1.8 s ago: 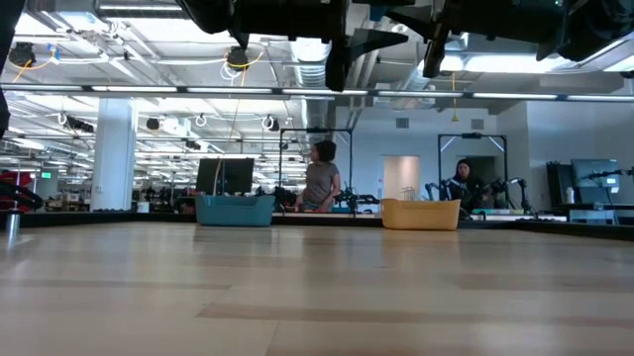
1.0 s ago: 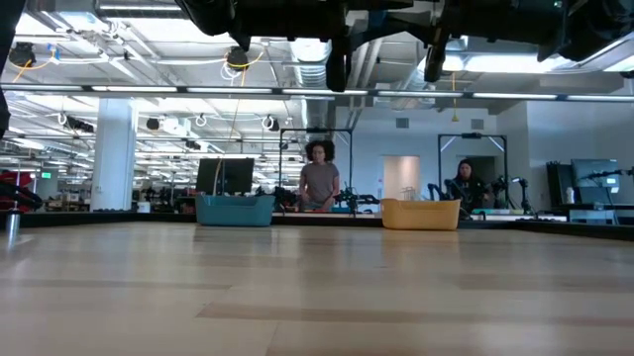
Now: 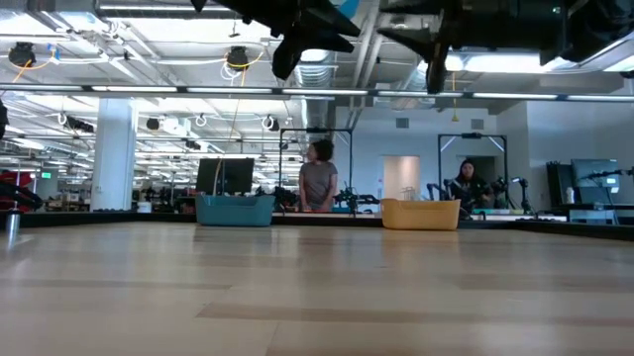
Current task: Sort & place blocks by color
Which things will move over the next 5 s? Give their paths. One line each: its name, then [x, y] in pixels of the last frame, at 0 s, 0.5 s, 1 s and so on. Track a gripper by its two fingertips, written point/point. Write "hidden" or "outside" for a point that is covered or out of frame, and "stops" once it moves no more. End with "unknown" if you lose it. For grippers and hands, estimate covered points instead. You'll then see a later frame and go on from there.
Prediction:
blue block: [345, 10] [329, 41] [200, 44] [22, 4] hidden hidden hidden hidden hidden hidden hidden
robot's left gripper: [353, 47]/[356, 38] [333, 77]/[337, 69] [208, 96]/[209, 86] outside outside outside outside [192, 5]/outside outside outside [326, 20]/[326, 20]
robot's right gripper: [380, 5]/[377, 26] [382, 86]/[385, 104] [390, 122]/[396, 135] [389, 125]/[396, 139] [391, 116]/[399, 131] [395, 106]/[402, 123] [388, 87]/[394, 105] outside/[383, 13] [376, 3]/[375, 4] outside outside

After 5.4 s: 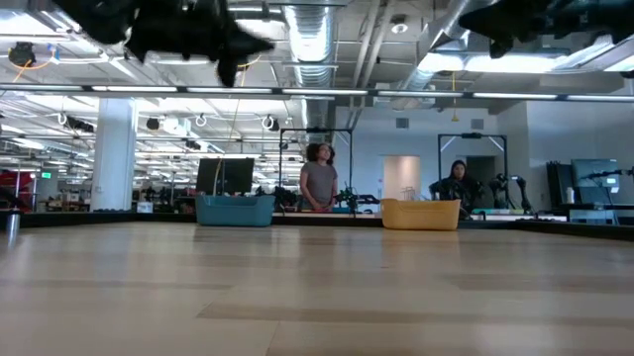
robot's left gripper: [278, 41]/[278, 41] [255, 60]/[255, 60] [216, 102]/[216, 102] [213, 113]/[213, 113] [215, 43]/[215, 43] [212, 52]/[212, 52] [212, 52]/[212, 52] [198, 50]/[198, 50] [179, 58]/[179, 58] [172, 65]/[172, 65] [171, 73]/[171, 73]
robot's right gripper: [459, 19]/[459, 20] [448, 56]/[448, 57] [449, 67]/[449, 67] [447, 67]/[447, 67] [462, 37]/[462, 37] [488, 27]/[488, 28] [512, 3]/[511, 4] [528, 4]/[528, 4] [528, 25]/[528, 25] [532, 35]/[531, 36] [528, 40]/[527, 41]

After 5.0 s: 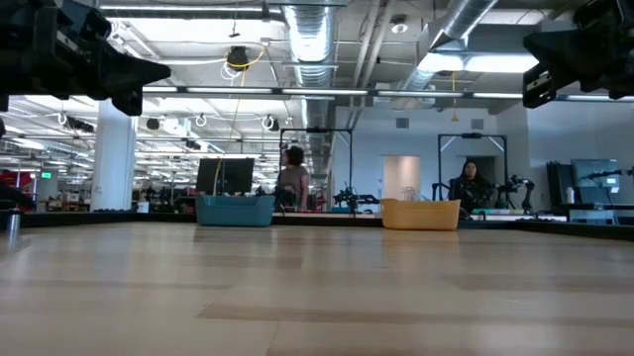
robot's left gripper: [171, 73]/[171, 73] [168, 80]/[168, 80] [175, 96]/[175, 96] stops
robot's right gripper: [528, 40]/[527, 41] [527, 42]/[525, 43] [522, 65]/[519, 67] [522, 73]/[519, 74] stops

